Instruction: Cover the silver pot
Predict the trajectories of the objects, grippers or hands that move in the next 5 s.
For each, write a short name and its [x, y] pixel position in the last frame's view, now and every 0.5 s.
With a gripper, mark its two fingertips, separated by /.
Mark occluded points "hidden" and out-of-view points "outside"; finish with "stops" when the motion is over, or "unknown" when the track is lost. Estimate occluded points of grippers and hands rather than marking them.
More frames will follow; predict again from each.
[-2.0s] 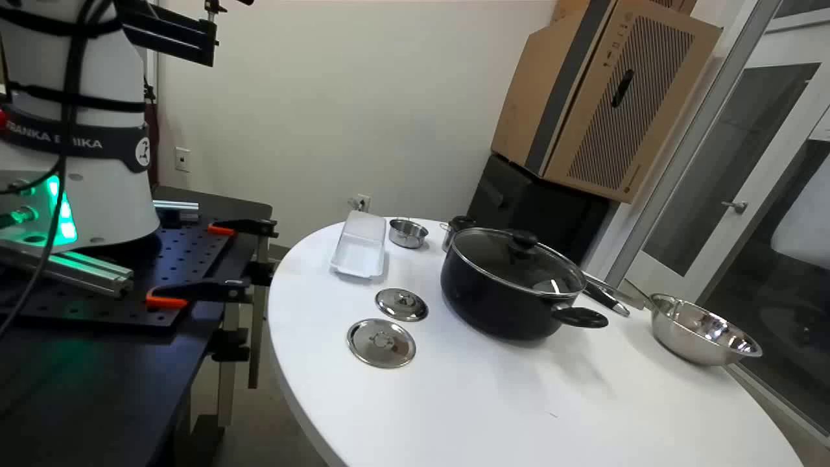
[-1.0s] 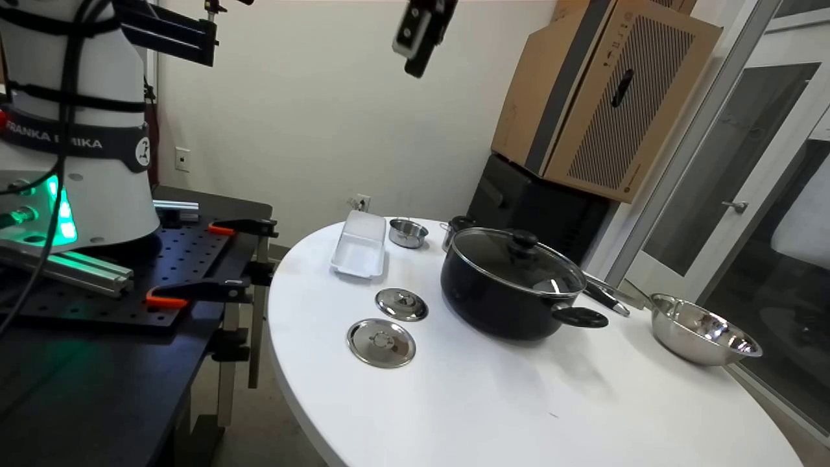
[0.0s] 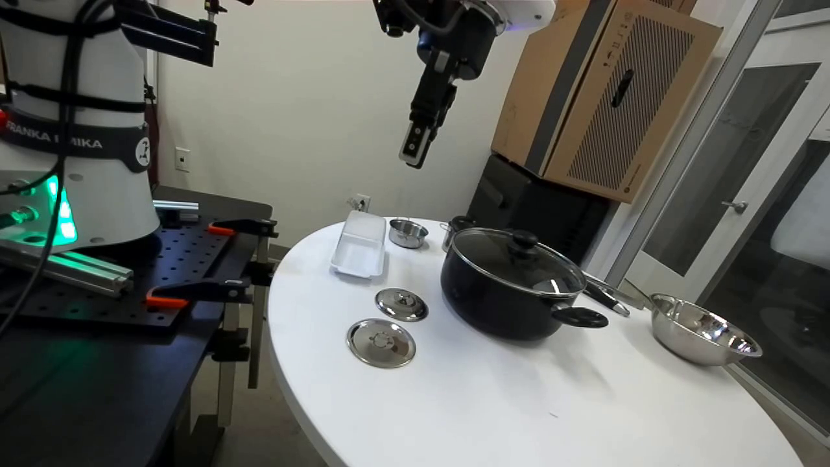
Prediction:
gripper: [411, 164]/[415, 169] [411, 180]/[415, 181] [412, 252]/[416, 237] [394, 289]/[400, 270] [406, 297]/[410, 279] [403, 298]/[407, 279] [397, 298]/[401, 279] [402, 304]/[408, 285] [403, 307]/[409, 287] stops

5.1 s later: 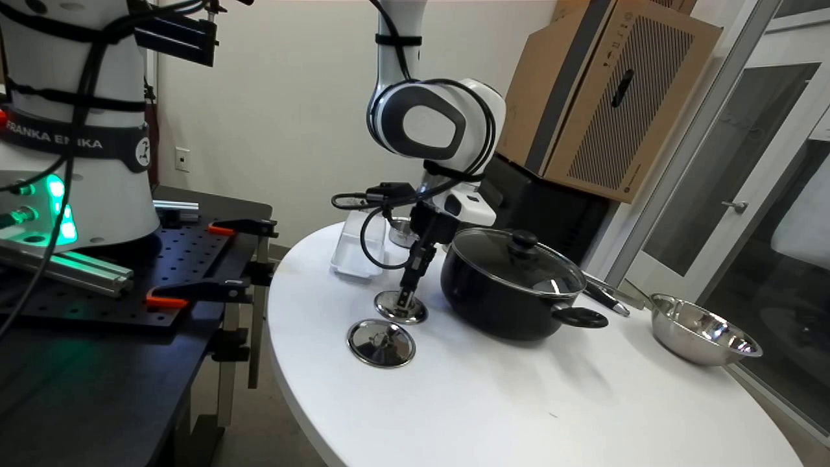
small silver lid: [401, 306] [402, 304] [408, 285] [414, 258] [417, 230] [415, 218] [411, 222] stops
gripper: [402, 307]/[408, 293] [405, 300]/[406, 296] [406, 292]/[407, 288] [418, 253]/[419, 250] [420, 227]/[419, 224] [421, 206]/[419, 204] [416, 213]/[413, 211] [413, 221]/[410, 219] stops

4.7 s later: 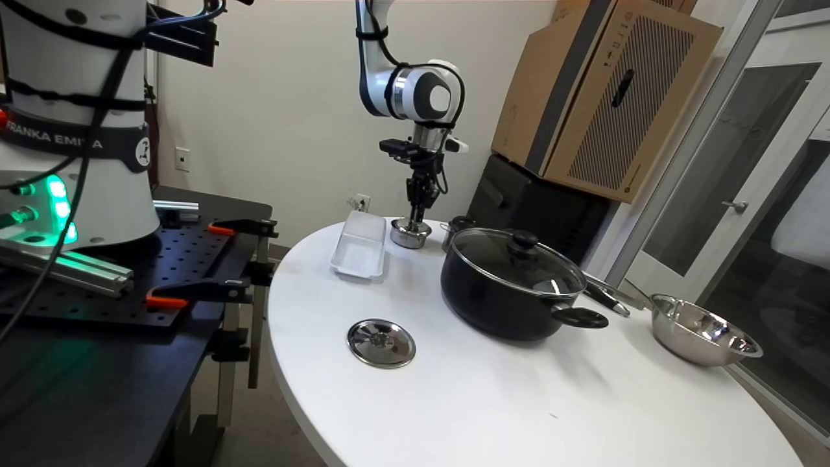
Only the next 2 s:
gripper: [418, 223]/[415, 221] [416, 223]/[413, 221] [415, 224]/[410, 220] [421, 222]/[407, 213] [423, 216]/[407, 206]

